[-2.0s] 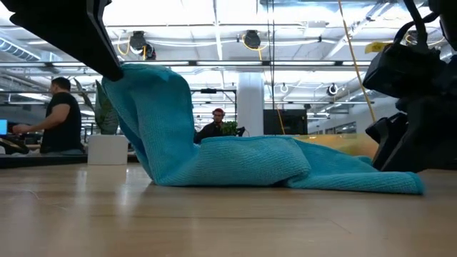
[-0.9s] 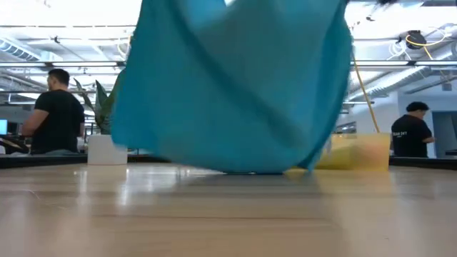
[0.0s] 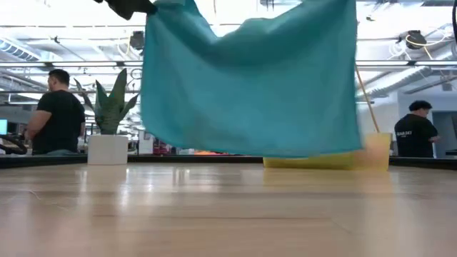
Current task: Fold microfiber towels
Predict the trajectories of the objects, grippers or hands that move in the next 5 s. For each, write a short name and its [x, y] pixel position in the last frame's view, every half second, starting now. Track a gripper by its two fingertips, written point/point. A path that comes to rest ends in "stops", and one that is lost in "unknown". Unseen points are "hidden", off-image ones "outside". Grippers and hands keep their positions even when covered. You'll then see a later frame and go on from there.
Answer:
teal microfiber towel: [250, 82] [303, 164] [325, 164] [308, 179] [259, 184] [288, 195] [287, 204] [278, 207] stops
yellow plastic bin: [326, 152] [326, 152] [326, 152] [326, 152] [326, 152] [326, 152] [326, 152] [328, 152] [332, 152] [336, 153] [338, 153]
robot's left gripper: [156, 10]/[156, 10] [136, 119]/[133, 123] [173, 115]/[172, 116] [168, 180]/[168, 186] [154, 137]/[154, 142] [215, 136]/[217, 138] [209, 166]/[210, 169] [252, 137]/[253, 138] [249, 183]/[250, 185] [245, 182]/[245, 184] [244, 182]/[245, 184]
robot's right gripper: outside [415, 108]/[415, 108] outside outside [418, 199]/[412, 198] [434, 159]/[434, 159] outside [336, 135]/[336, 135] [316, 178]/[318, 178] [302, 149]/[300, 151] [302, 149]/[302, 150]

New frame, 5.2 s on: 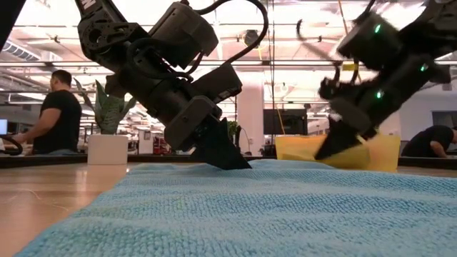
teal microfiber towel: [275, 207] [275, 206] [275, 206] [277, 204] [276, 206] [275, 207] [271, 206] [264, 206] stops
robot's left gripper: [244, 182]/[245, 184] [246, 181]/[247, 183] [246, 180]/[247, 182] [246, 181]/[247, 183] [247, 180]/[247, 182] [247, 180]/[248, 182] [247, 178]/[248, 181] [229, 134]/[229, 134] [240, 131]/[245, 129] [228, 163]/[233, 161] [254, 162]/[256, 157]
robot's right gripper: [313, 165]/[315, 165] [304, 175]/[305, 176] [303, 172]/[301, 173] [305, 185]/[299, 181] [304, 155]/[300, 153] [303, 175]/[304, 175] [302, 171]/[298, 173] [305, 183]/[299, 183] [306, 198]/[300, 196] [303, 190]/[296, 189] [304, 191]/[297, 189]

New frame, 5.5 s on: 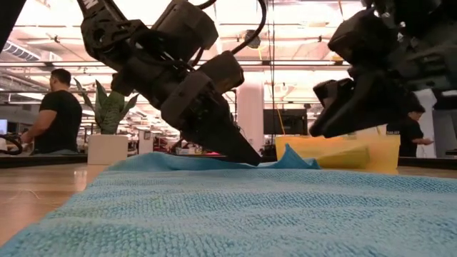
teal microfiber towel: [261, 206] [261, 206] [261, 203] [278, 201] [265, 198] [255, 197] [251, 196] [267, 189] [263, 197] [261, 204] [258, 205]
robot's left gripper: [257, 164]/[257, 163] [258, 159]/[259, 158] [201, 114]/[201, 115] [175, 157]/[175, 162] [169, 172]/[169, 177] [172, 163]/[173, 167] [186, 168]/[187, 171] [191, 144]/[192, 147] [118, 134]/[96, 137] [82, 172]/[36, 171] [62, 193]/[11, 196]
robot's right gripper: [322, 150]/[312, 149] [288, 175]/[277, 165] [259, 130]/[259, 129] [272, 140]/[272, 140] [278, 152]/[280, 150] [299, 142]/[297, 141] [367, 200]/[365, 199] [362, 153]/[362, 153] [391, 162]/[388, 162] [432, 121]/[395, 134] [337, 178]/[338, 178]

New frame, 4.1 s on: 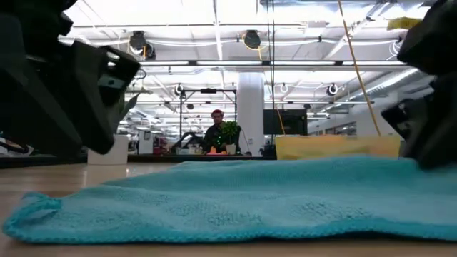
teal microfiber towel: [261, 200] [261, 205] [257, 205] [261, 202] [261, 202] [264, 202] [264, 202] [264, 203] [250, 126] [272, 138] [276, 158]
robot's left gripper: [106, 144]/[77, 147] [67, 178]/[14, 176] [70, 193]/[24, 195] [69, 186]/[21, 194] [84, 184]/[42, 188] [78, 220]/[27, 229] [93, 205]/[46, 212] [65, 210]/[61, 210] outside [188, 51]/[188, 51] [186, 104]/[186, 104]
robot's right gripper: [408, 180]/[398, 180] [373, 120]/[358, 127] [333, 179]/[334, 179] [324, 158]/[324, 158] [342, 105]/[342, 106] outside outside outside outside [396, 35]/[396, 35] [337, 128]/[337, 128]

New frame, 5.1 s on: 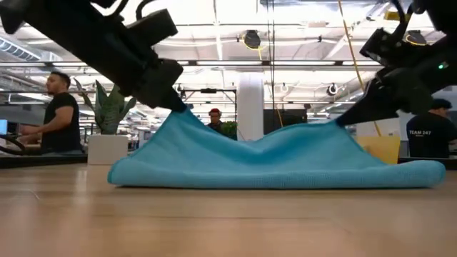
teal microfiber towel: [275, 161] [275, 163] [273, 150] [278, 138] [273, 157] [272, 161] [280, 163] [282, 166] [276, 168] [271, 170] [271, 170]
robot's left gripper: [185, 107]/[185, 107] [175, 129]/[175, 129] [156, 108]/[155, 108] [149, 64]/[149, 64] [185, 112]/[185, 112] [185, 134]/[186, 134] [197, 118]/[197, 118] [196, 143]/[196, 144] [188, 138]/[188, 138] [181, 151]/[183, 153] [180, 112]/[189, 115]
robot's right gripper: [336, 131]/[336, 131] [339, 149]/[339, 149] [406, 129]/[406, 129] outside [338, 134]/[338, 134] [340, 143]/[340, 143] [344, 129]/[344, 129] [342, 163]/[342, 163] [336, 158]/[338, 157] [332, 127]/[333, 126] [347, 134]/[344, 136]

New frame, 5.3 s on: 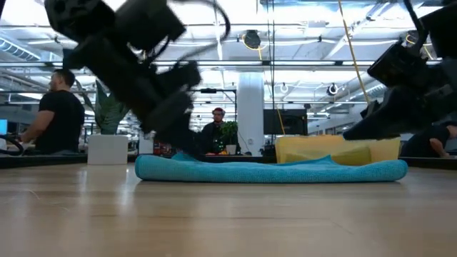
teal microfiber towel: [271, 170] [257, 167] [245, 166] [240, 169] [236, 172] [239, 173] [246, 176] [248, 176] [286, 181] [318, 186] [318, 185]
robot's left gripper: [200, 154]/[205, 155] [174, 166]/[174, 166] [189, 129]/[189, 129] [171, 162]/[171, 162] [171, 151]/[175, 155] [162, 163]/[171, 167] [176, 151]/[182, 155] [191, 161]/[194, 162] [200, 154]/[201, 157] [202, 154]/[204, 157] [196, 165]/[197, 170]
robot's right gripper: [345, 146]/[342, 148] [366, 188]/[366, 188] [344, 118]/[344, 118] [323, 176]/[323, 176] [309, 152]/[309, 152] [308, 180]/[308, 180] [327, 178]/[327, 178] [324, 187]/[324, 187] [393, 193]/[393, 193] [294, 156]/[294, 156] [297, 181]/[297, 181]

